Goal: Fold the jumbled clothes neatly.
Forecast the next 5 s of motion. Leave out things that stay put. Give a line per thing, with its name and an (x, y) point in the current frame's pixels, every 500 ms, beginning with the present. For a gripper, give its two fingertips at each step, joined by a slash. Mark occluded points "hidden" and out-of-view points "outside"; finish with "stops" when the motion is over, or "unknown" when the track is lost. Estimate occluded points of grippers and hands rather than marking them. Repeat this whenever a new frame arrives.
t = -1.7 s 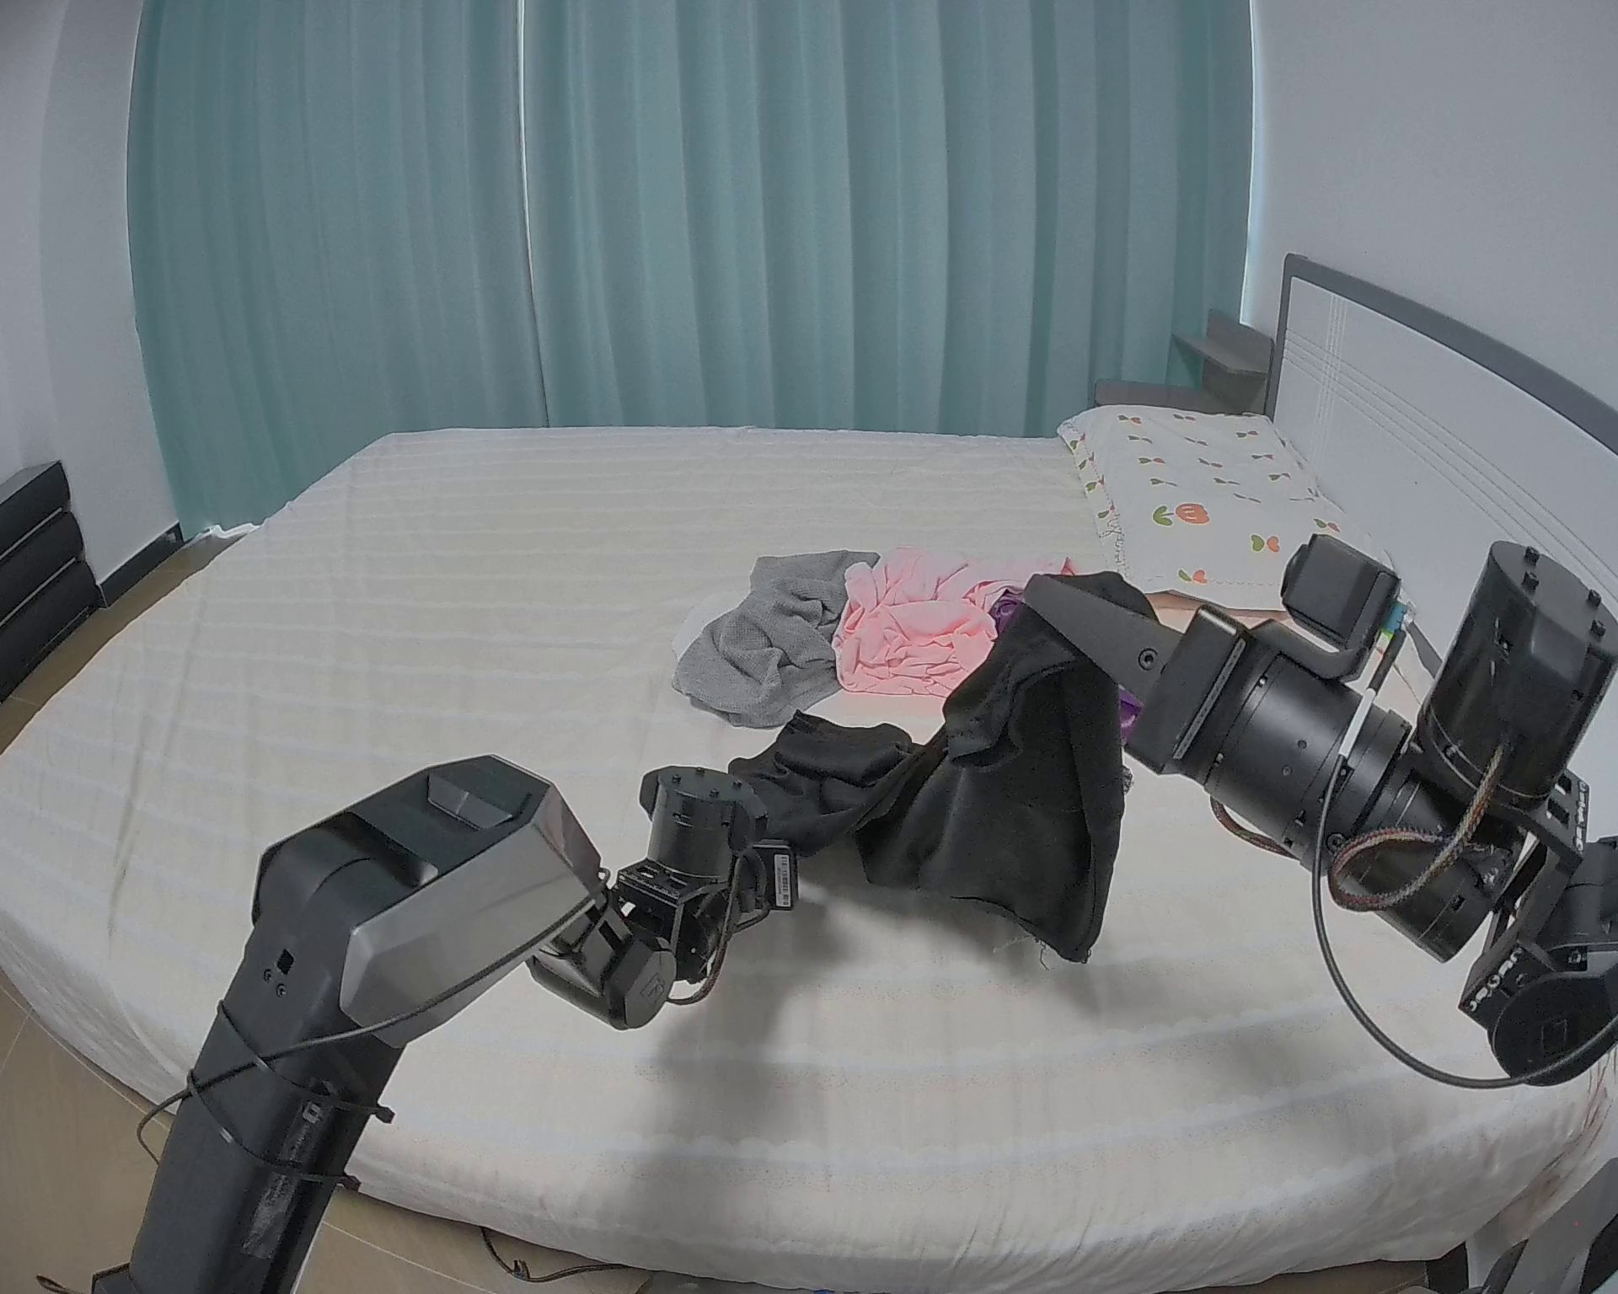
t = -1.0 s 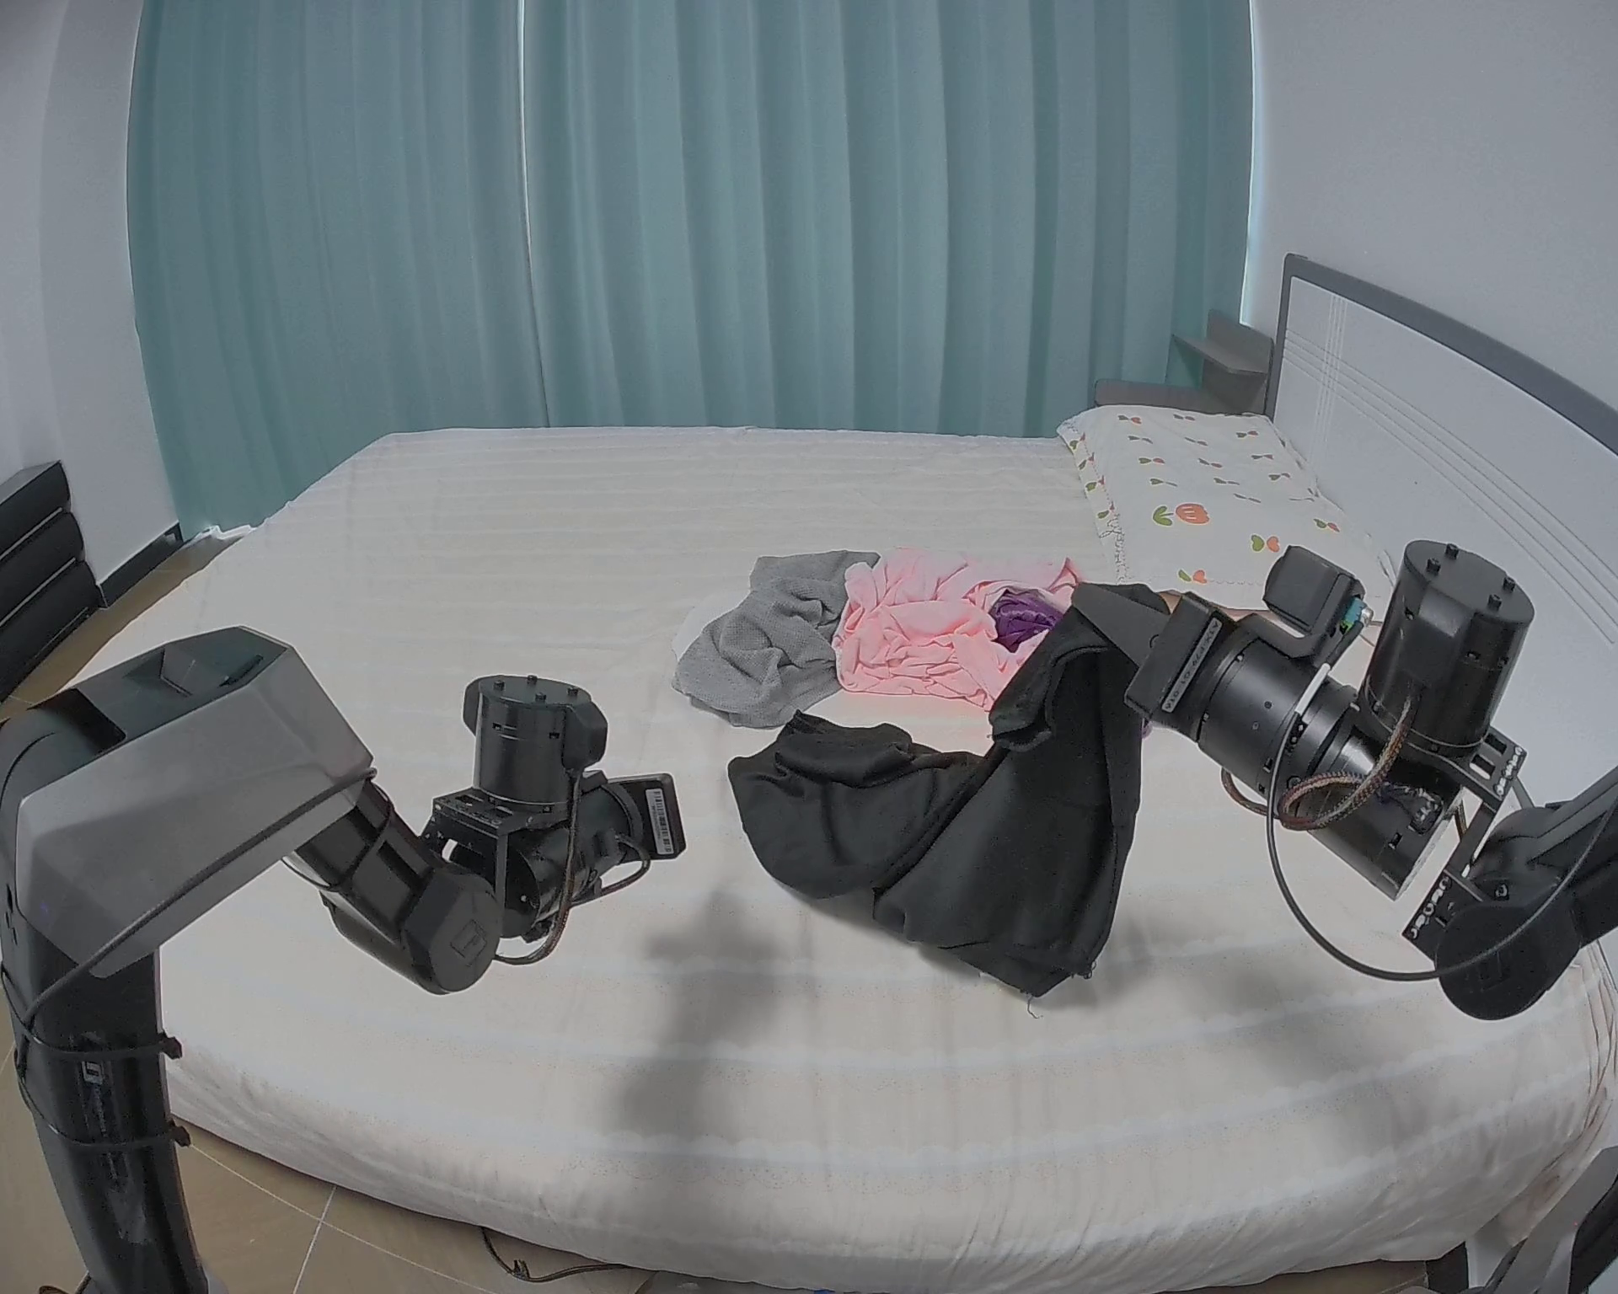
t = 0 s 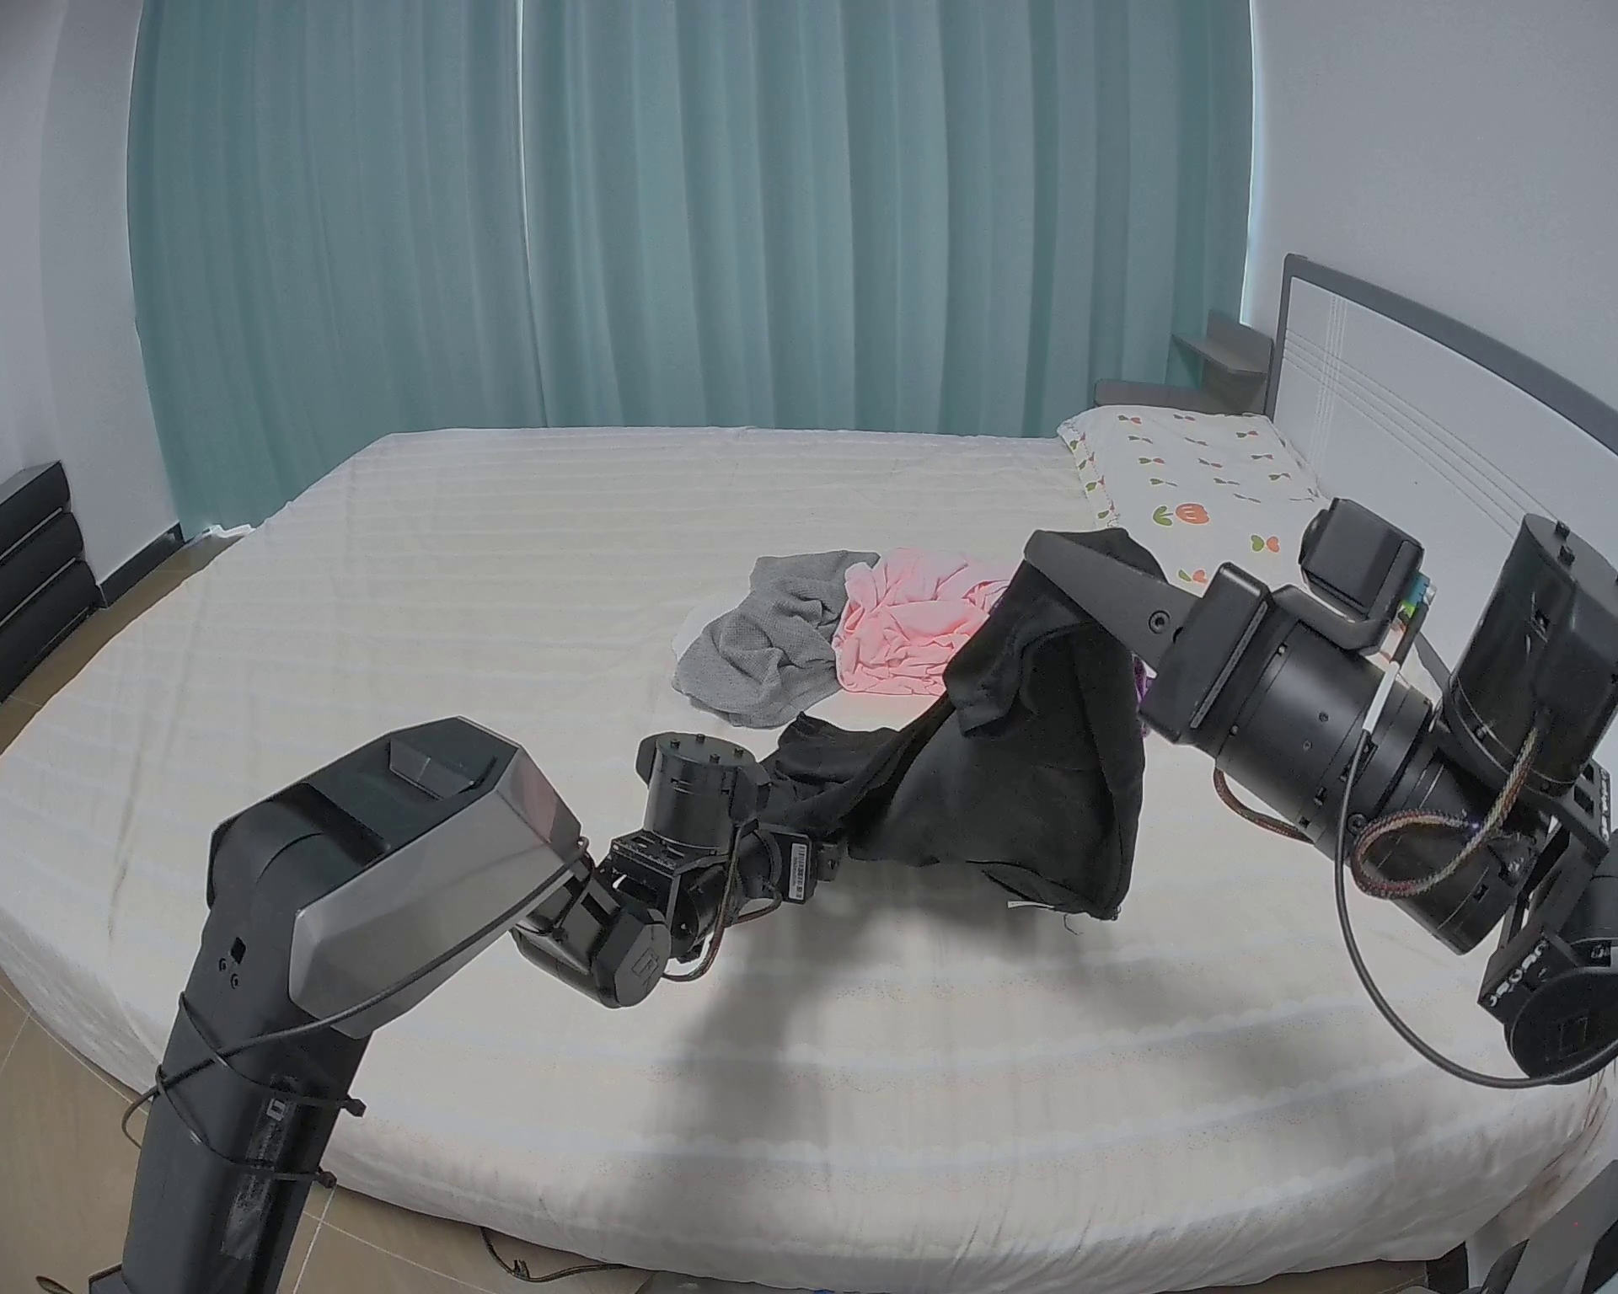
black T-shirt: (994, 751) (994, 771) (994, 792) (973, 759) (913, 770) (883, 879) (874, 876) (865, 874) (860, 873) (862, 876) (876, 875)
robot's left gripper: (721, 815)/(831, 830) (759, 820)/(793, 825) (735, 819)/(743, 820) (627, 652)/(636, 650) (516, 692)/(525, 689) (541, 819)/(549, 816) (544, 829)/(552, 827) (549, 792)/(557, 789) (527, 829)/(535, 827) (531, 842)/(539, 839) (518, 816)/(525, 812)
robot's right gripper: (1040, 549)/(1047, 554) (1048, 558)/(1055, 562) (1106, 569)/(1113, 574) (1144, 460)/(1151, 465) (1134, 575)/(1141, 578) (1133, 753)/(1139, 757) (1130, 782)/(1137, 785) (1125, 792)/(1132, 795) (1108, 807)/(1115, 810) (1105, 809)/(1112, 812) (1092, 757)/(1099, 760)

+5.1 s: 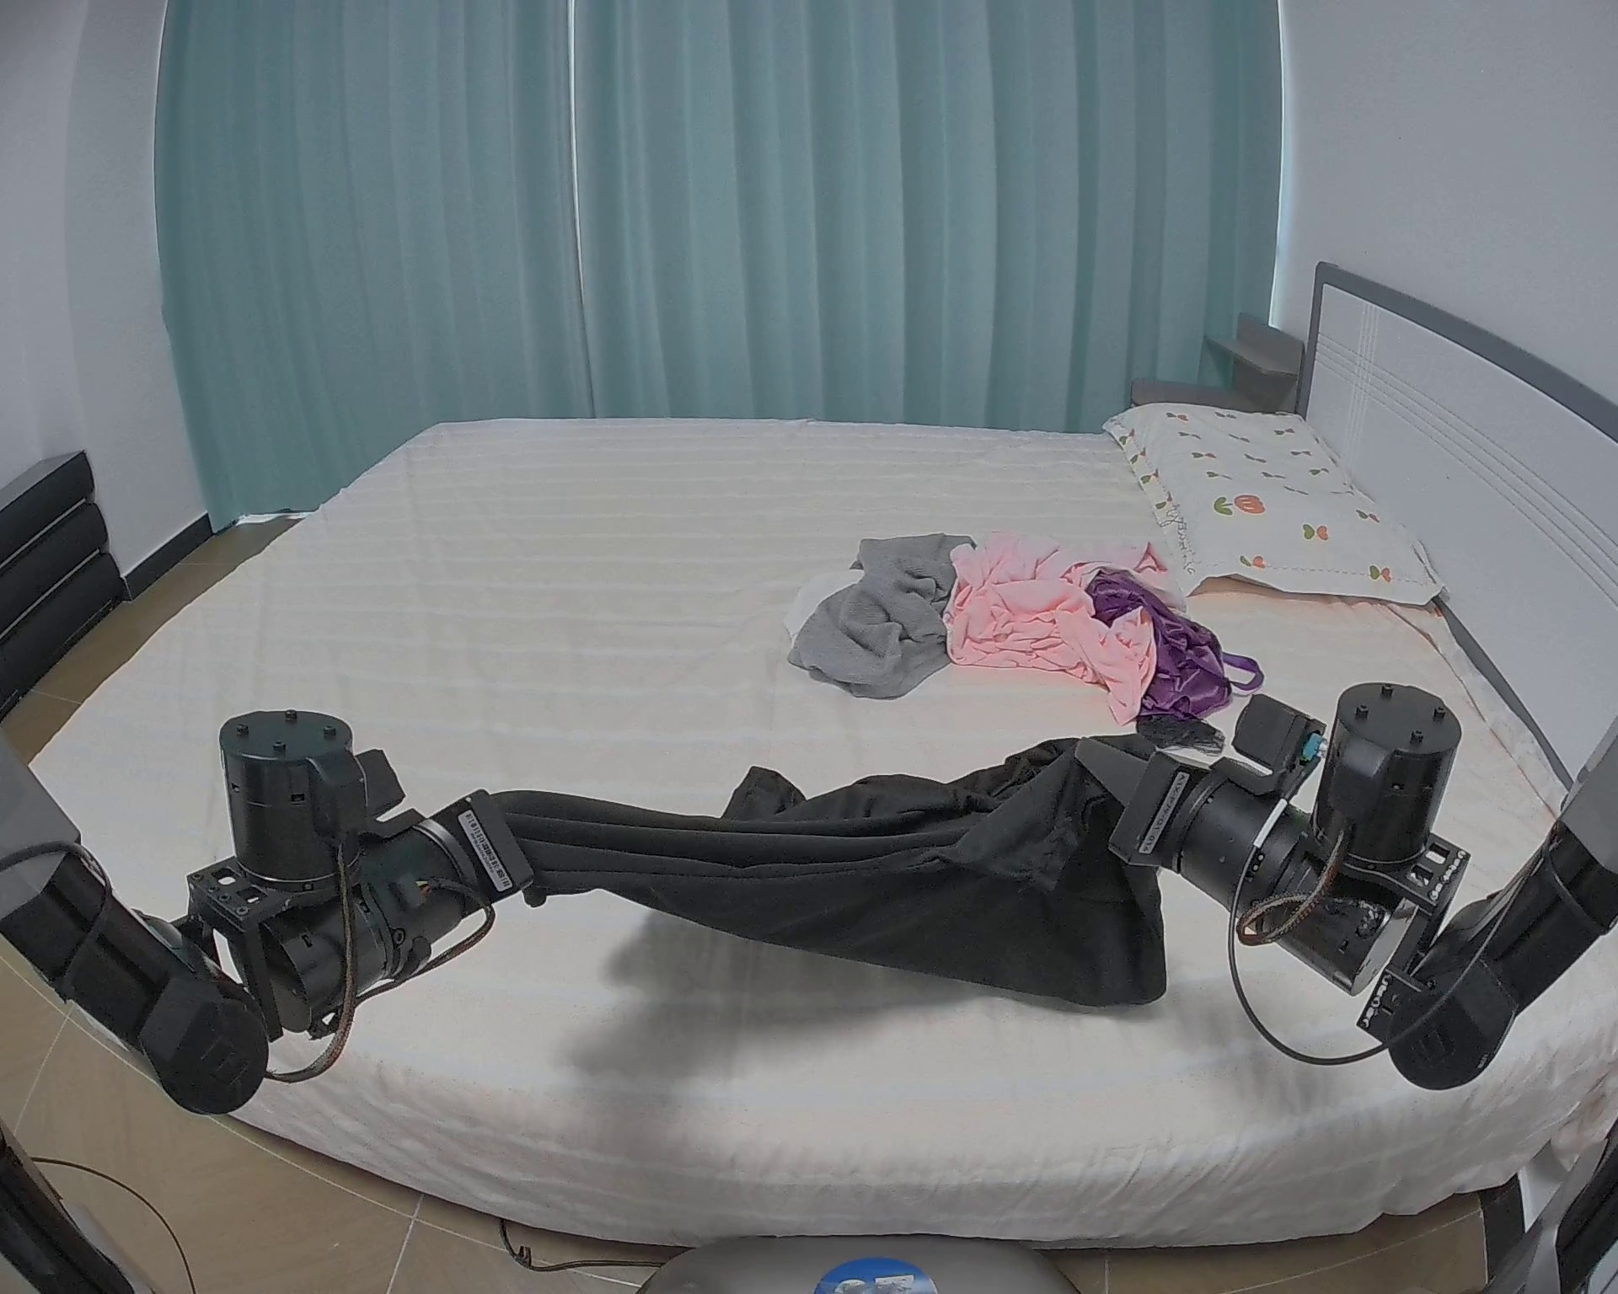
black T-shirt: (880, 874) (895, 869) (895, 872) (890, 885) (878, 886) (867, 887) (861, 847) (857, 796) (850, 795) (838, 869) (829, 928)
robot's left gripper: (516, 818)/(524, 813) (506, 825)/(514, 821) (499, 831)/(507, 827) (495, 836)/(503, 832) (496, 850)/(503, 846) (468, 848)/(476, 844) (405, 729)/(413, 725) (490, 533)/(497, 527) (578, 575)/(585, 570) (620, 688)/(626, 684) (568, 739)/(656, 695)
robot's right gripper: (1087, 751)/(1094, 753) (1067, 694)/(1075, 696) (1050, 681)/(1057, 683) (1054, 699)/(1062, 701) (1077, 736)/(1085, 738) (1139, 741)/(1146, 744) (1269, 554)/(1275, 558) (1199, 405)/(1206, 410) (1106, 517)/(1113, 520) (1059, 680)/(1066, 683) (1020, 688)/(1103, 732)

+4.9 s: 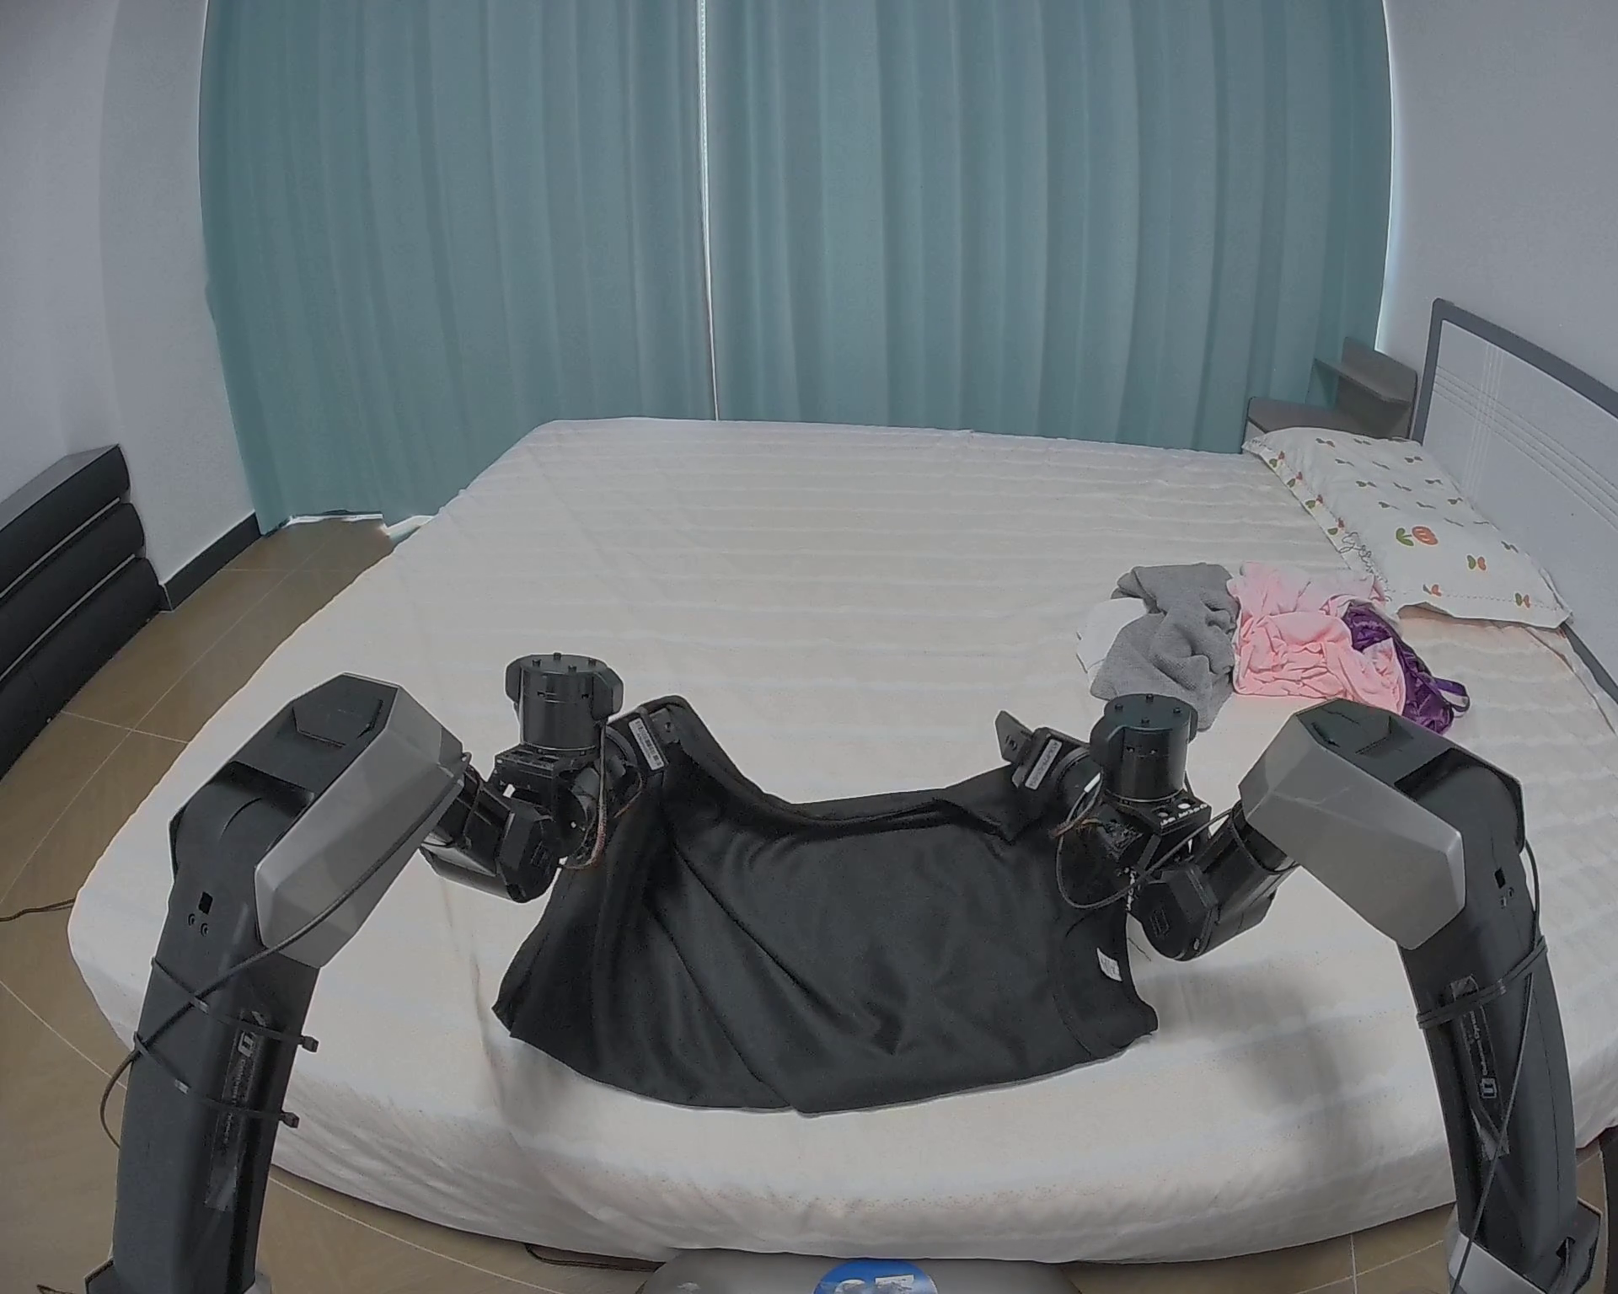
black T-shirt: (829, 928) (827, 928) (825, 928) (824, 928) (821, 929) (846, 933) (858, 953) (857, 965) (859, 963) stops
robot's left gripper: (576, 752)/(661, 712) (539, 713)/(623, 666) (521, 793)/(606, 742) (460, 806)/(546, 745) (442, 813)/(526, 740) (450, 824)/(535, 752) (479, 836)/(568, 768) (486, 852)/(576, 786) (489, 863)/(575, 792) (492, 874)/(578, 804) (491, 884)/(577, 815)
robot's right gripper: (1014, 718)/(1100, 755) (1043, 652)/(1119, 705) (1047, 746)/(1125, 796) (1075, 779)/(1155, 830) (1072, 805)/(1153, 854) (1051, 804)/(1131, 853) (1028, 809)/(1109, 857) (996, 802)/(1075, 853) (973, 783)/(1045, 839) (973, 672)/(1036, 736) (1037, 617)/(1098, 685)

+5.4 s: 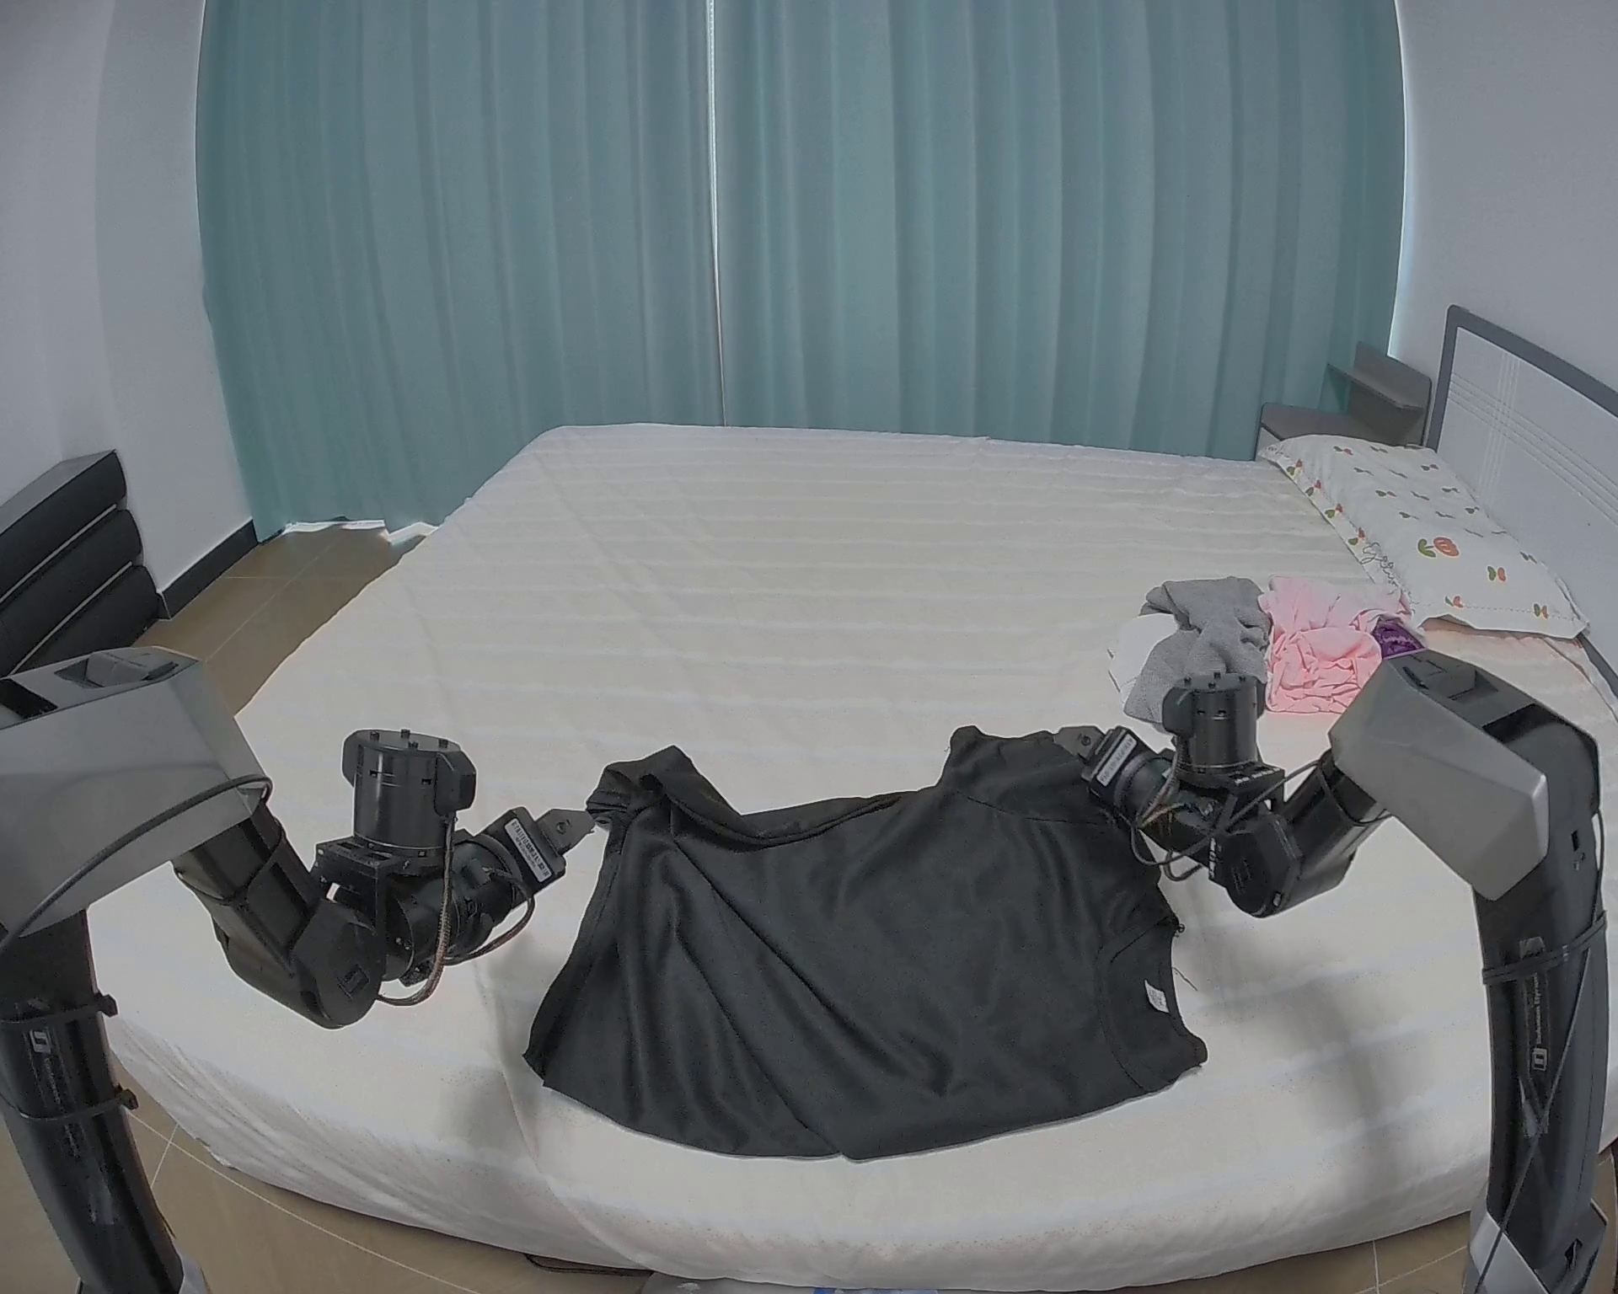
black T-shirt: (867, 955) (867, 955) (867, 955) (864, 951) (863, 930) (861, 909) (859, 892) stops
robot's left gripper: (496, 885)/(585, 822) (531, 937)/(626, 887) (569, 975)/(633, 947) (556, 931)/(561, 928) (546, 913)/(551, 910) (543, 870)/(548, 867) (571, 819)/(576, 815) (550, 853)/(615, 806) (480, 863)/(562, 799) (483, 931)/(564, 865) (518, 932)/(591, 876)
robot's right gripper: (1066, 739)/(1134, 800) (1146, 816)/(1217, 870) (1181, 873)/(1249, 925) (1152, 930)/(1222, 973) (1159, 987)/(1163, 989) (1172, 840)/(1175, 842) (1160, 748)/(1164, 750) (1130, 763)/(1192, 803) (1144, 820)/(1213, 866) (1140, 887)/(1207, 936) (1126, 911)/(1195, 958)

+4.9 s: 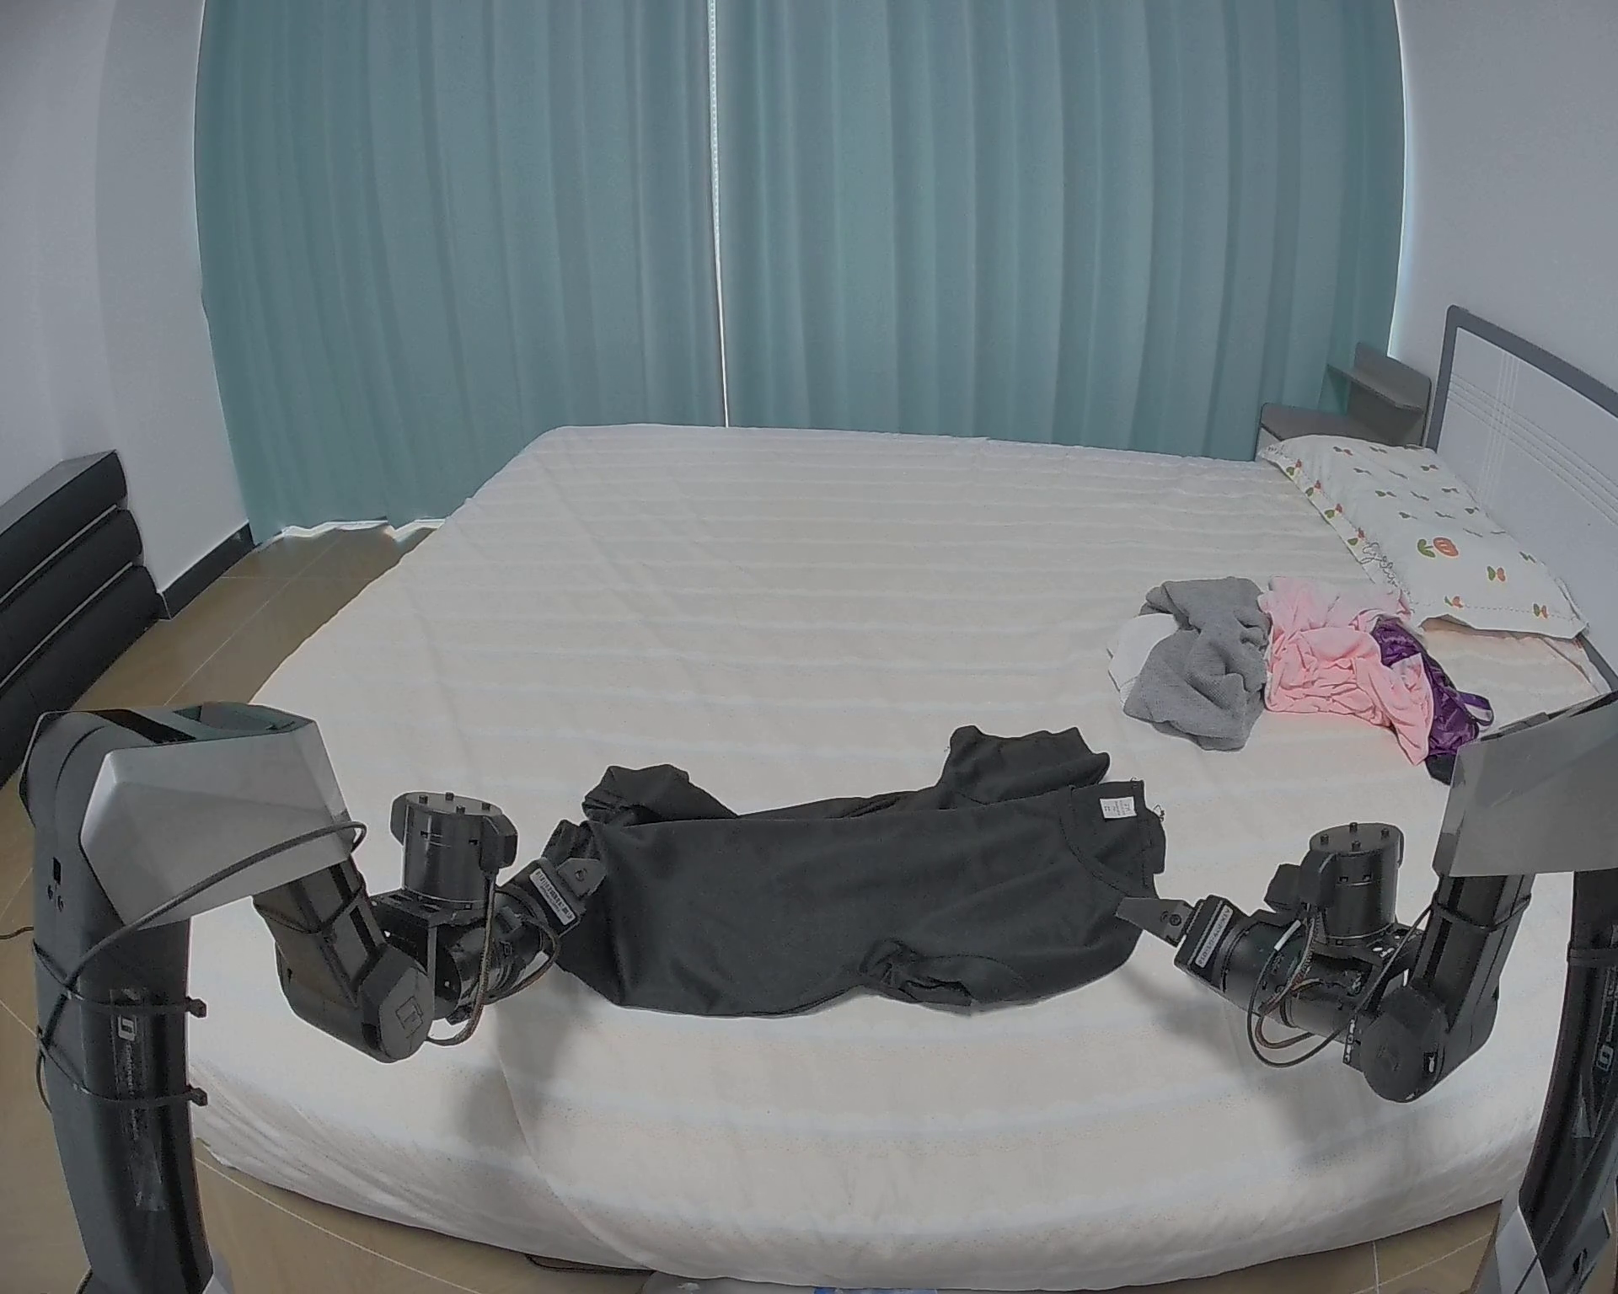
robot's left gripper: (513, 929)/(593, 868) (526, 913)/(531, 909) (483, 906)/(488, 902) (478, 899)/(483, 895) (494, 873)/(498, 870) (502, 888)/(507, 885) (501, 895)/(506, 892) (498, 903)/(503, 900) (497, 926)/(502, 923) (486, 978)/(491, 975) (485, 1047)/(491, 1044)
robot's right gripper: (1127, 908)/(1196, 955) (1082, 930)/(1155, 972) (1046, 925)/(1108, 958) (1131, 871)/(1134, 874) (1118, 790)/(1122, 794) (1079, 763)/(1143, 828) (1052, 894)/(1128, 944) (988, 906)/(1067, 954) (1069, 944)/(1074, 947) (1164, 1026)/(1169, 1029) (1215, 1108)/(1220, 1110)

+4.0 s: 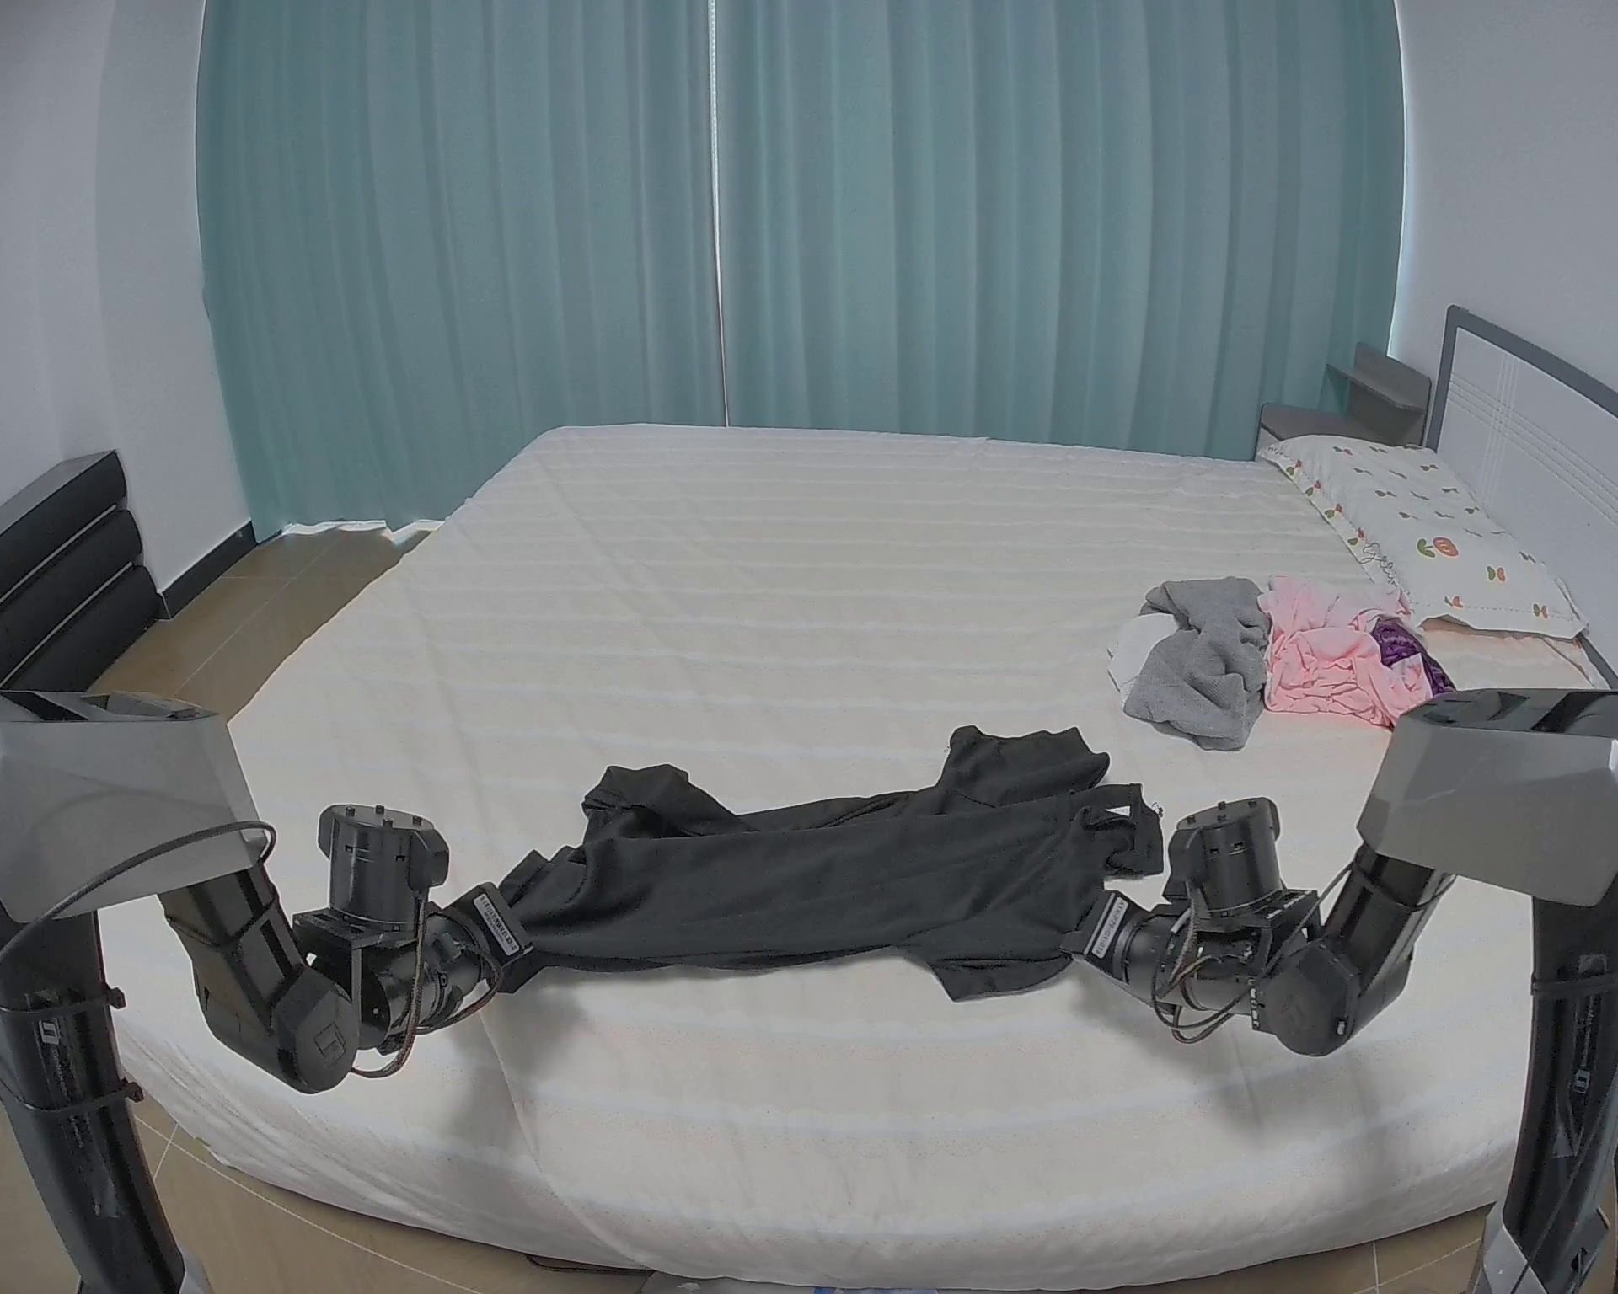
black T-shirt: (842, 869) (848, 882) (854, 895) (860, 907) (867, 920) (873, 933) (879, 945) (885, 958) stops
robot's left gripper: (497, 926)/(502, 923) (486, 978)/(491, 975) (485, 1047)/(491, 1044) (501, 1098)/(507, 1097) (454, 1081)/(566, 1052) (439, 994)/(544, 949) (434, 963)/(536, 913) (464, 910)/(565, 855) (529, 856)/(629, 800) (588, 823)/(685, 770) (613, 766)/(618, 762)
robot's right gripper: (1069, 944)/(1074, 947) (1164, 1026)/(1169, 1029) (1215, 1108)/(1220, 1110) (1224, 1140)/(1229, 1141) (1185, 1104)/(1271, 1124) (1182, 1035)/(1265, 1068) (1201, 1058)/(1214, 1063) (1247, 1080)/(1252, 1082) (1221, 1045)/(1287, 1076) (1237, 981)/(1304, 1029) (1233, 982)/(1300, 1028)

